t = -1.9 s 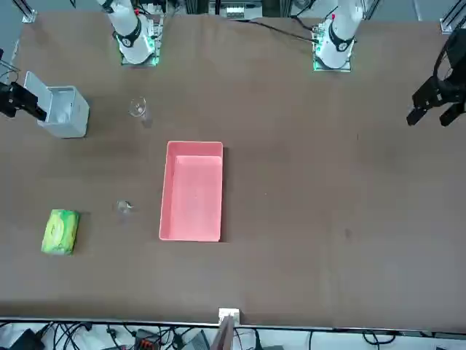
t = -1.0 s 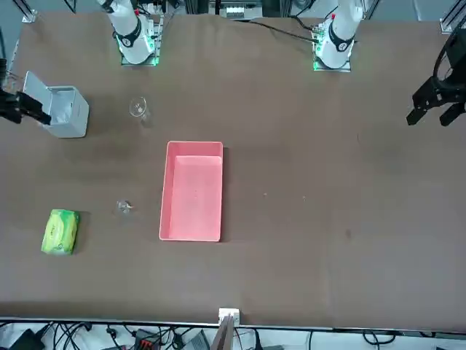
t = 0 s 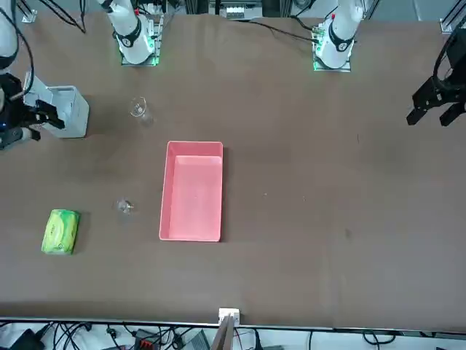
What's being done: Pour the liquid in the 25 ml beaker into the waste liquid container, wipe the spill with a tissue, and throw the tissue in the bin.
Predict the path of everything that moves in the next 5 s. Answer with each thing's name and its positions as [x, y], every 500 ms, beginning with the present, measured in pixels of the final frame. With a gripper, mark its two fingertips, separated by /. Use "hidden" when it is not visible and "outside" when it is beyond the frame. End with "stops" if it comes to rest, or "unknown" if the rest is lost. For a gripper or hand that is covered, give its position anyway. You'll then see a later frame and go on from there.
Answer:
left gripper: [63, 125]/[39, 138] [80, 140]/[64, 162] [95, 152]/[87, 178] [105, 155]/[100, 182] [106, 156]/[101, 182] [105, 161]/[99, 187] [104, 167]/[98, 192] [102, 173]/[96, 198] [107, 178]/[101, 204] [112, 184]/[107, 209] [114, 188]/[109, 213]

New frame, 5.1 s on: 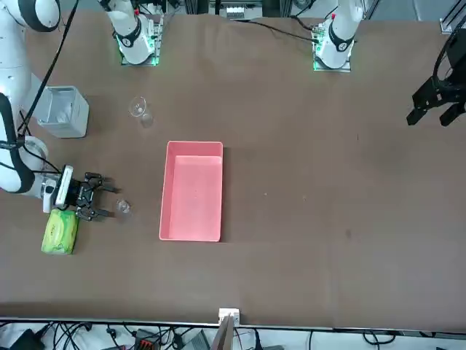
left gripper: [115, 190]/[110, 214] [119, 190]/[114, 215] [122, 191]/[118, 216] [124, 192]/[120, 216] [126, 192]/[121, 216] [128, 192]/[123, 217] [129, 192]/[125, 217] [130, 193]/[126, 216] [131, 195]/[127, 215] [131, 197]/[129, 214] [130, 199]/[129, 214]

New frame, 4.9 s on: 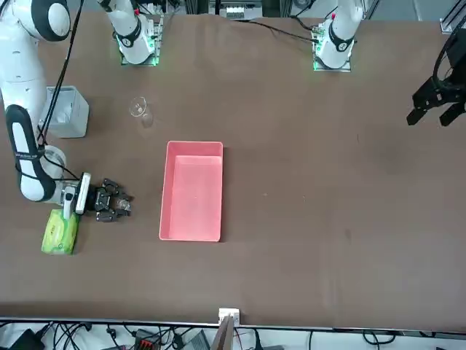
small glass beaker: [124, 205] [121, 208] [117, 210] [115, 211] [114, 209] [118, 207] [126, 205] [133, 206] [143, 206] [157, 203] [162, 202]
left gripper: [131, 198]/[130, 214] [128, 201]/[127, 216] [126, 203]/[124, 219] [124, 203]/[121, 220] [123, 202]/[120, 218] [128, 199]/[124, 217] [136, 197]/[132, 216] [143, 197]/[139, 216] [151, 198]/[149, 217] [165, 195]/[162, 214] [170, 195]/[167, 214]

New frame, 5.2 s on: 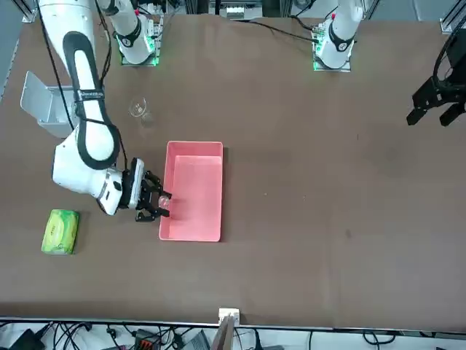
small glass beaker: [165, 202] [161, 201] [158, 201] [154, 196] [153, 191] [150, 188] [151, 188] [150, 188] [149, 190] [151, 192] [157, 192]
left gripper: [172, 195]/[169, 214] [168, 194]/[166, 212] [165, 193]/[162, 211] [162, 190]/[159, 206] [160, 185]/[158, 202] [158, 181]/[156, 198] [158, 181]/[155, 198] [157, 180]/[153, 198] [155, 181]/[151, 200] [157, 184]/[152, 202] [163, 186]/[157, 203]

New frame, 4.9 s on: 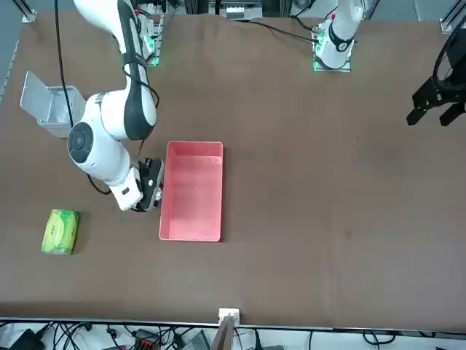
left gripper: [162, 186]/[157, 203] [166, 184]/[159, 202] [168, 182]/[161, 199] [170, 179]/[162, 195] [172, 179]/[162, 195] [175, 176]/[165, 192] [177, 172]/[165, 187] [177, 170]/[165, 184] [182, 165]/[170, 177] [186, 160]/[173, 172] [189, 158]/[175, 168]

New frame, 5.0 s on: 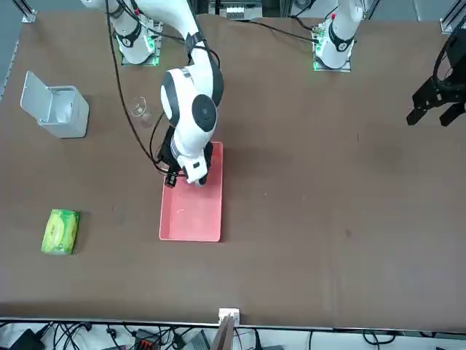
small glass beaker: hidden hidden hidden hidden hidden hidden hidden [149, 171] [126, 177] [118, 174] [111, 171]
left gripper: [189, 158]/[175, 168] [191, 157]/[177, 168] [192, 157]/[178, 167] [192, 156]/[178, 166] [192, 156]/[178, 166] [192, 157]/[178, 166] [186, 160]/[173, 172] [157, 163]/[151, 182] [137, 169]/[131, 190] [128, 165]/[124, 185] [120, 162]/[118, 181]

